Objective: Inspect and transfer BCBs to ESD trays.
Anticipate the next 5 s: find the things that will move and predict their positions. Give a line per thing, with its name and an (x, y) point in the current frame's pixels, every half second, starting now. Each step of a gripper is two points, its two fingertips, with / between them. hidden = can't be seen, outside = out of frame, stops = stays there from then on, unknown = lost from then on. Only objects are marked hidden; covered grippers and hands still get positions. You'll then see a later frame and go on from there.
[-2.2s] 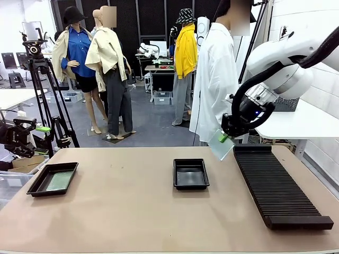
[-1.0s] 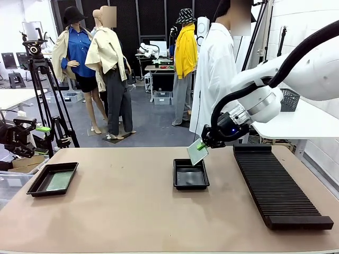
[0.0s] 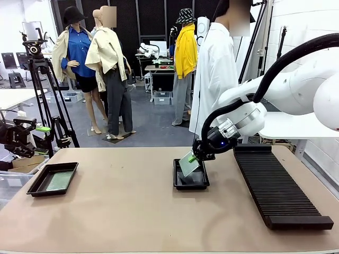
green circuit board: (189, 164) (189, 168) (189, 168) (189, 168) (190, 171) (192, 171) (192, 177) stops
robot's right gripper: (190, 161)/(190, 161) (189, 165)/(189, 165) (190, 165)/(189, 165) (190, 165)/(189, 165) (191, 166)/(185, 160) (197, 165)/(182, 154) (199, 163)/(182, 153) stops

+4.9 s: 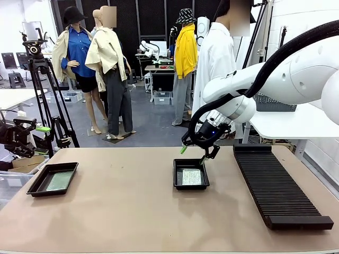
robot's left gripper: (49, 132)/(47, 152) (49, 132)/(47, 152) (50, 132)/(48, 152) (64, 124)/(59, 145) (84, 117)/(75, 137) (100, 116)/(88, 134) (115, 117)/(101, 133) (125, 122)/(109, 136) (132, 123)/(115, 136) (141, 123)/(122, 136) (149, 128)/(129, 140)
robot's right gripper: (200, 163)/(182, 153) (200, 163)/(182, 153) (200, 163)/(183, 153) (211, 156)/(194, 144) (226, 146)/(210, 132) (250, 143)/(238, 125) (267, 149)/(259, 130) (272, 149)/(267, 129) (271, 146)/(268, 125) stops

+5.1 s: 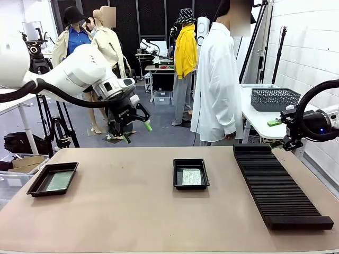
robot's left gripper: (150, 131)/(131, 142) (158, 142)/(137, 151) (169, 148)/(149, 155) (180, 155)/(160, 159) (185, 162)/(165, 166) (185, 168)/(165, 171) (185, 170)/(165, 171) (183, 171)/(167, 172) (182, 172)/(169, 173) (177, 173)/(175, 173) (176, 173)/(176, 173)

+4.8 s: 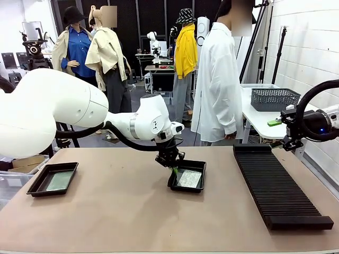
green circuit board: (189, 179) (189, 179) (184, 178) (168, 178) (154, 179) (140, 181) (127, 181) (116, 181) (109, 181) (103, 182) (100, 183)
black ESD tray: (188, 176) (188, 176) (183, 175) (166, 175) (152, 176) (137, 177) (124, 178) (112, 178) (105, 178) (99, 179) (96, 180)
robot's left gripper: (176, 173)/(176, 173) (176, 173)/(176, 173) (171, 170)/(170, 170) (154, 171)/(153, 171) (141, 173)/(141, 173) (125, 175)/(125, 175) (111, 175)/(111, 175) (100, 175)/(99, 176) (89, 174)/(89, 174) (85, 176)/(84, 176) (90, 174)/(81, 175)

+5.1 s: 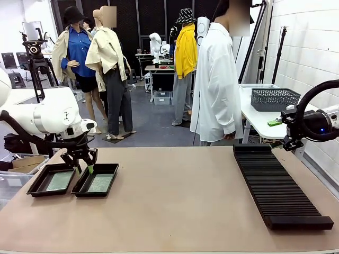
robot's left gripper: (91, 173)/(80, 174) (93, 163)/(73, 165) (94, 163)/(72, 165) (94, 163)/(72, 165) (94, 163)/(72, 165) (92, 154)/(72, 160) (86, 138)/(72, 151) (69, 134)/(61, 151) (45, 136)/(42, 155) (45, 133)/(46, 153) (45, 131)/(47, 152)

